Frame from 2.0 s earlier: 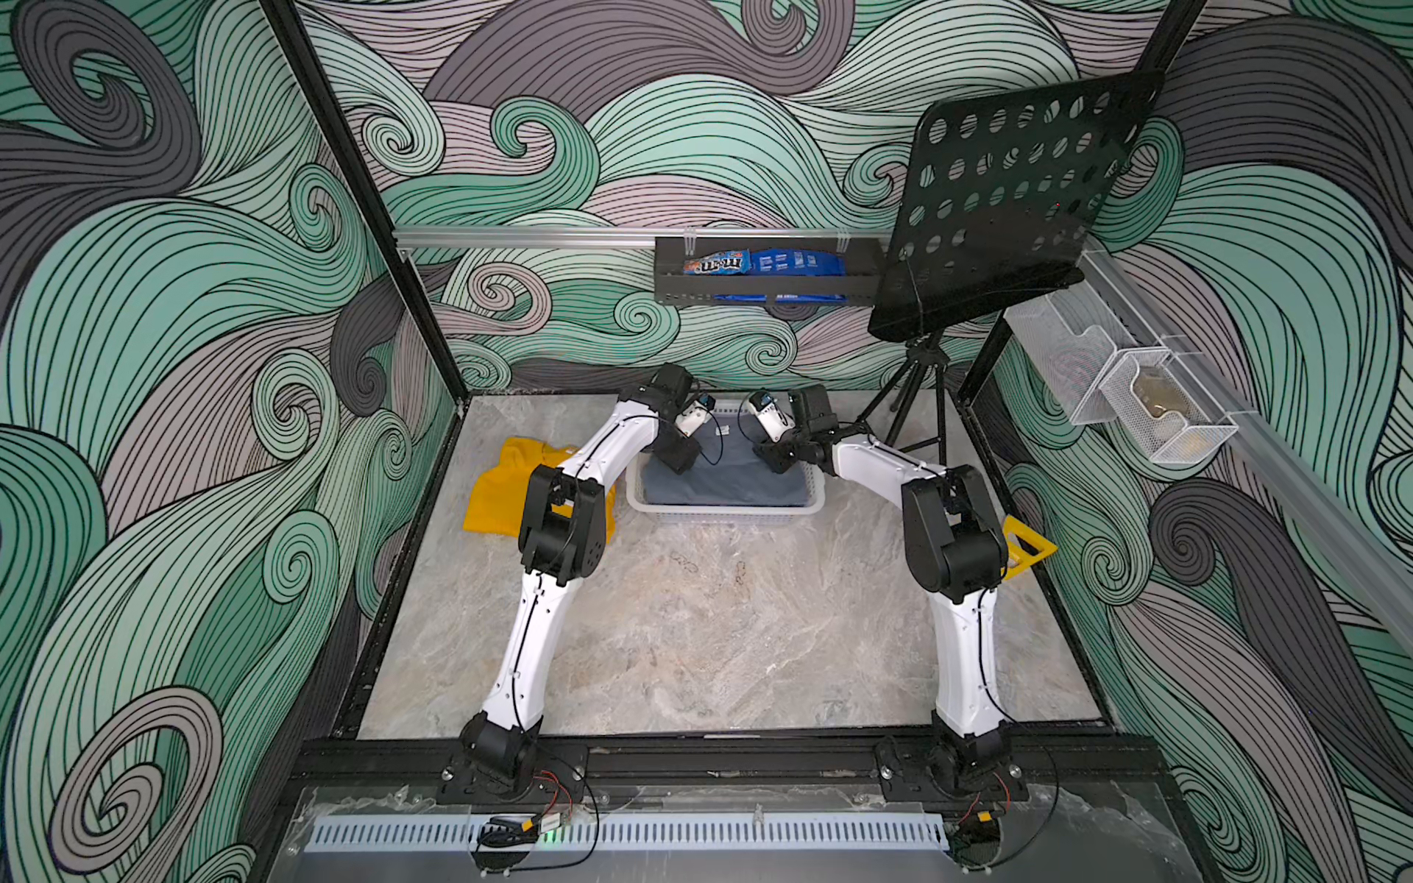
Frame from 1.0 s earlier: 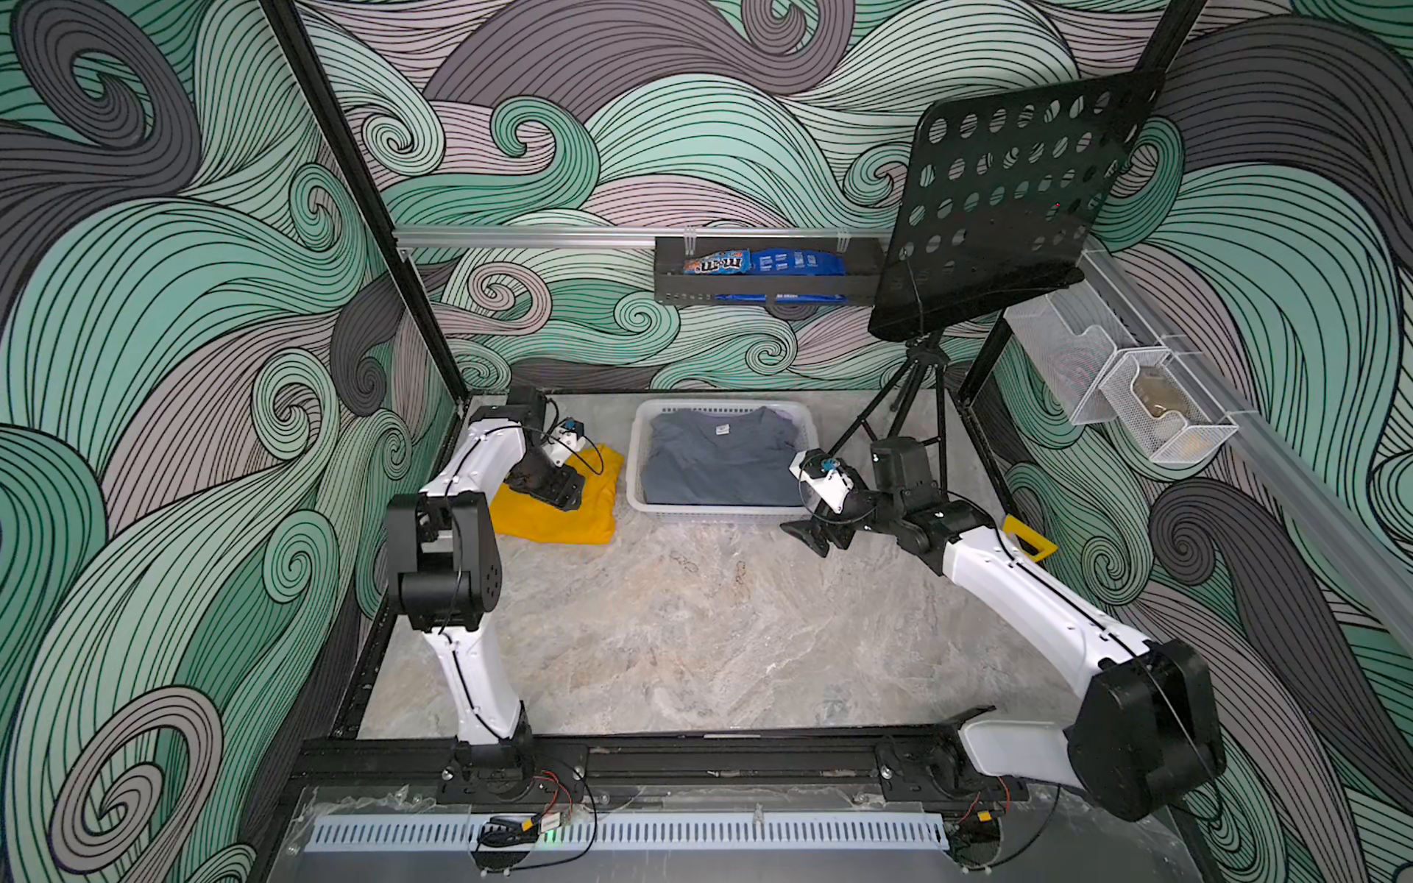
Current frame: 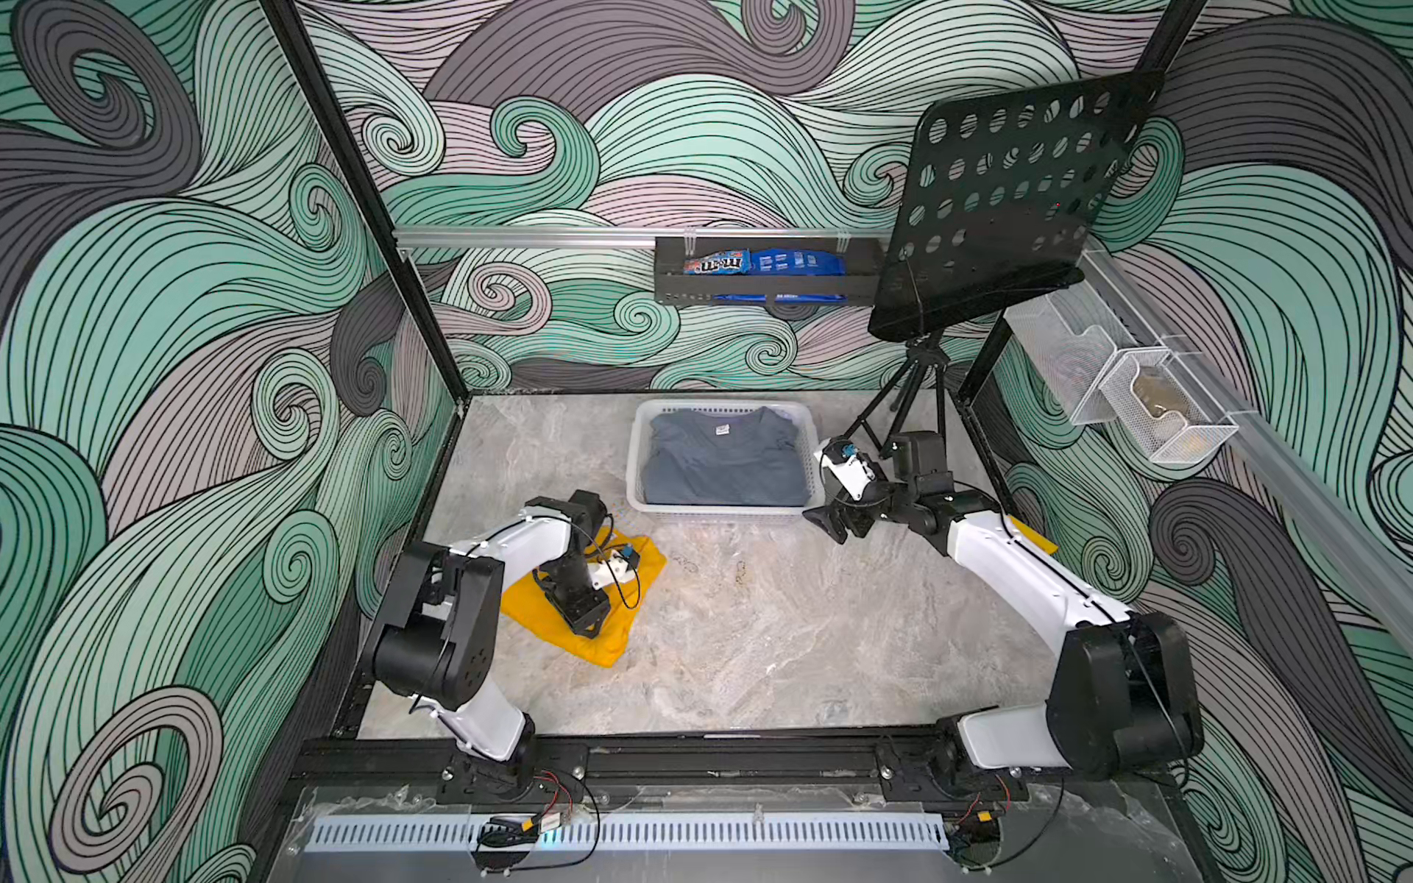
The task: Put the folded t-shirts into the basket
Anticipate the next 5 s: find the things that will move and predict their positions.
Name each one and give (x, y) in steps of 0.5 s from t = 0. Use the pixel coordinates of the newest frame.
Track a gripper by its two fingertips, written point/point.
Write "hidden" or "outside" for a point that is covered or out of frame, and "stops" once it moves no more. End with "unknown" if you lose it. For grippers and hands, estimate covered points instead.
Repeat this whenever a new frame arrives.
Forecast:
folded yellow t-shirt: (585, 594) (650, 599) (664, 602) (665, 601) (694, 606) (718, 614) (715, 618) (715, 617) (715, 614) (712, 599) (708, 530)
robot's left gripper: (578, 617)/(593, 637) (700, 615)/(712, 640) (698, 594)/(712, 624) (590, 605)/(607, 629) (629, 643)/(641, 671) (619, 577)/(643, 606) (628, 574)/(653, 599) (635, 580)/(656, 606) (648, 593)/(653, 600) (648, 589)/(649, 592) (648, 523)/(650, 526)
robot's right gripper: (806, 514)/(833, 476) (836, 506)/(870, 475) (833, 540)/(863, 509) (728, 650)/(726, 605) (768, 656)/(767, 620) (763, 587)/(775, 547) (753, 588)/(769, 550) (755, 593)/(772, 556) (750, 588)/(759, 568) (750, 569)/(752, 564) (749, 505)/(751, 500)

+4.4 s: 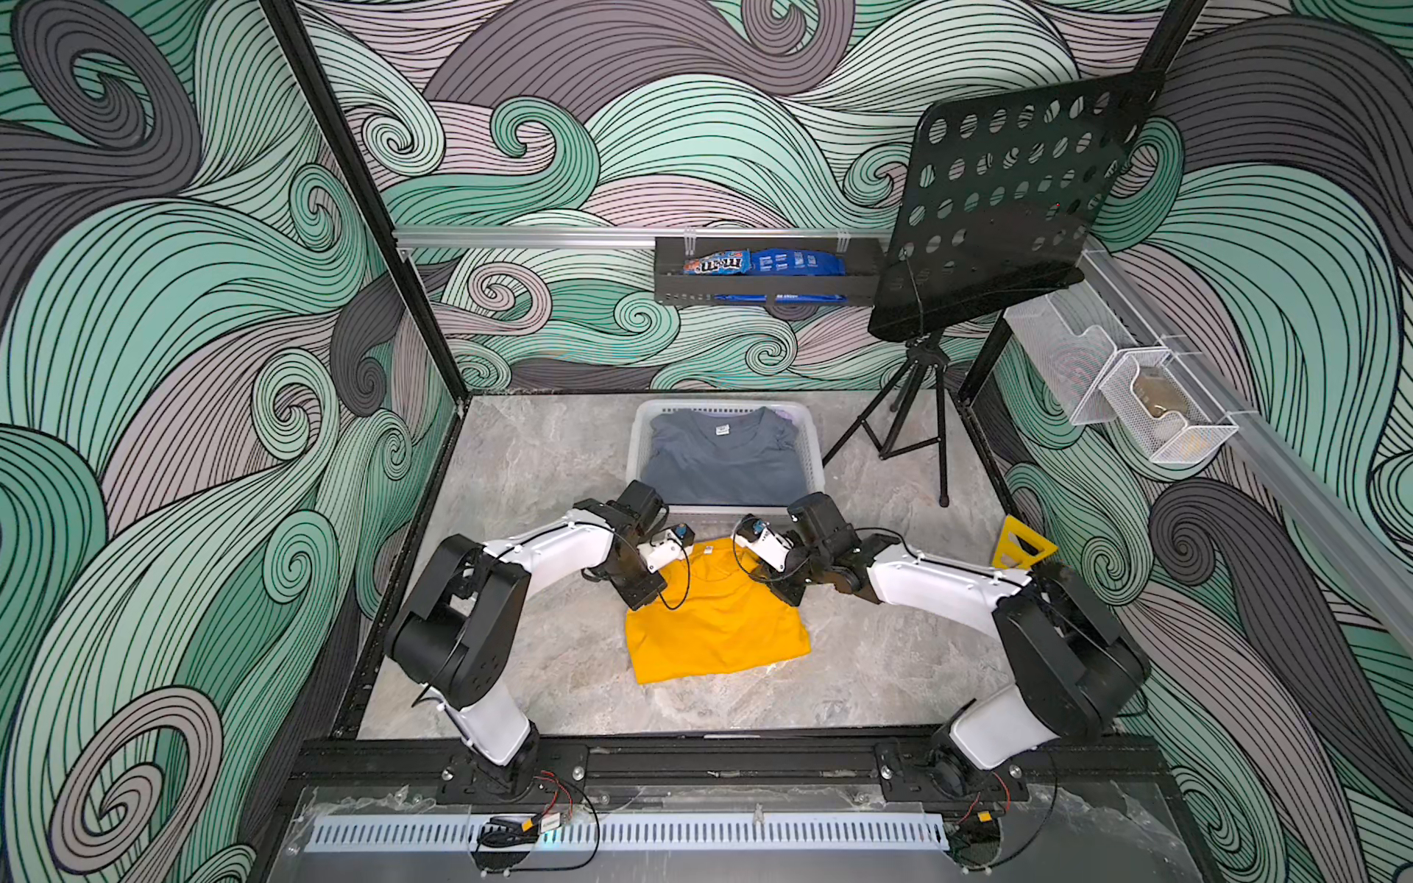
folded yellow t-shirt: (713, 611) (706, 552) (713, 444) (718, 448) (723, 452) stops
robot's left gripper: (648, 596)/(649, 598) (647, 543)/(650, 546) (654, 436)/(657, 439) (674, 421)/(676, 424) (675, 439)/(678, 441) (672, 436)/(674, 438) (663, 426)/(672, 437) (639, 424)/(662, 447) (669, 436)/(692, 456) (666, 448)/(690, 466) (631, 452)/(664, 478)
robot's right gripper: (752, 576)/(754, 571) (749, 528)/(751, 522) (764, 428)/(768, 423) (764, 421)/(768, 417) (770, 436)/(774, 432) (769, 447)/(773, 444) (774, 432)/(788, 421) (775, 434)/(799, 410) (756, 439)/(773, 424) (752, 453)/(775, 431) (775, 460)/(804, 425)

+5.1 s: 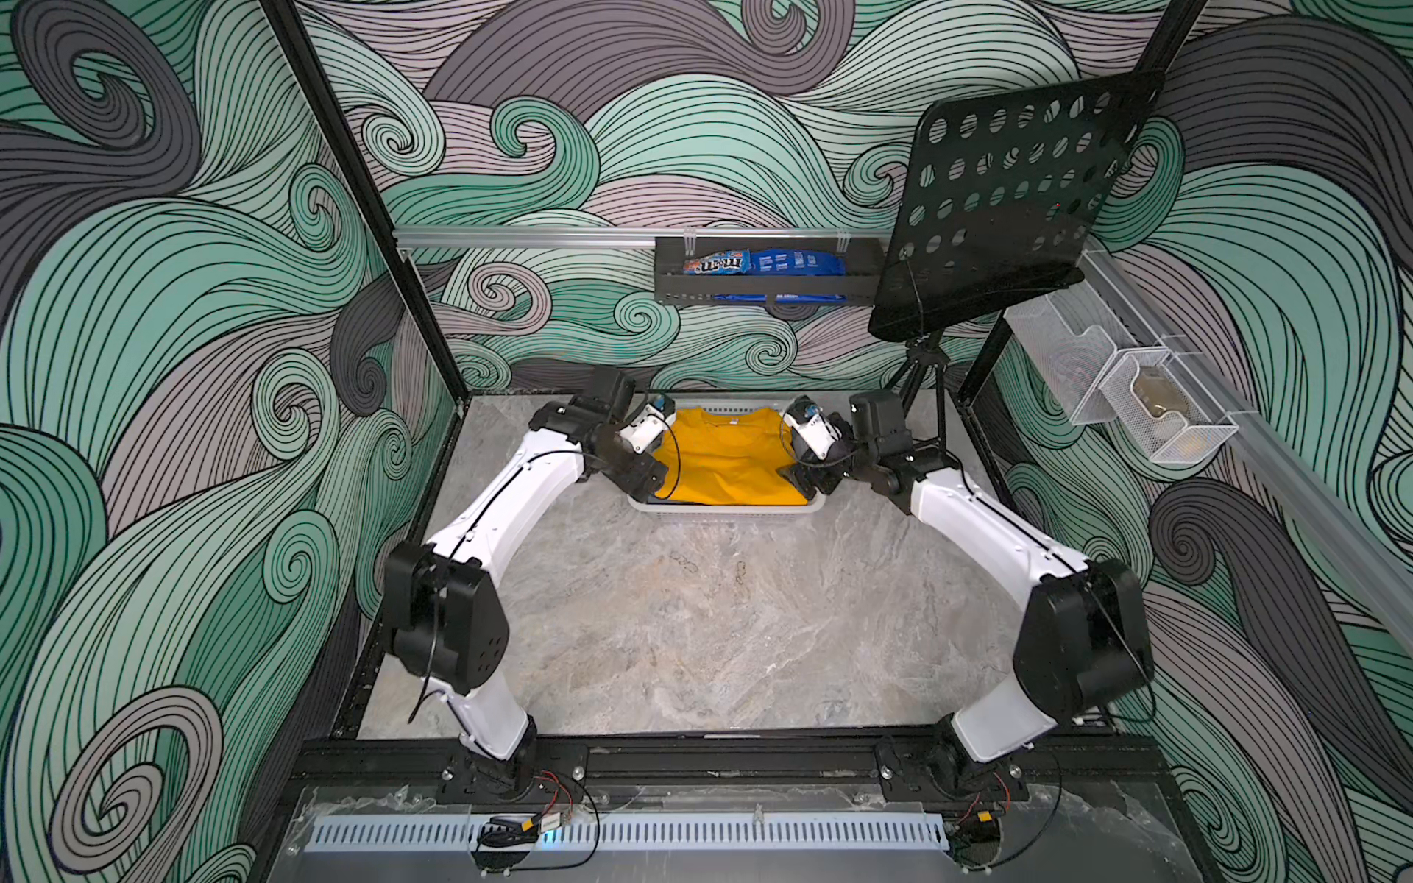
robot's left gripper: (624, 457)/(658, 484) (534, 490)/(587, 515) (497, 531)/(554, 531) (528, 512)/(580, 516) stops
robot's right gripper: (779, 471)/(810, 434) (851, 498)/(899, 464) (885, 495)/(938, 489) (858, 515)/(909, 507) (854, 497)/(907, 489) stops

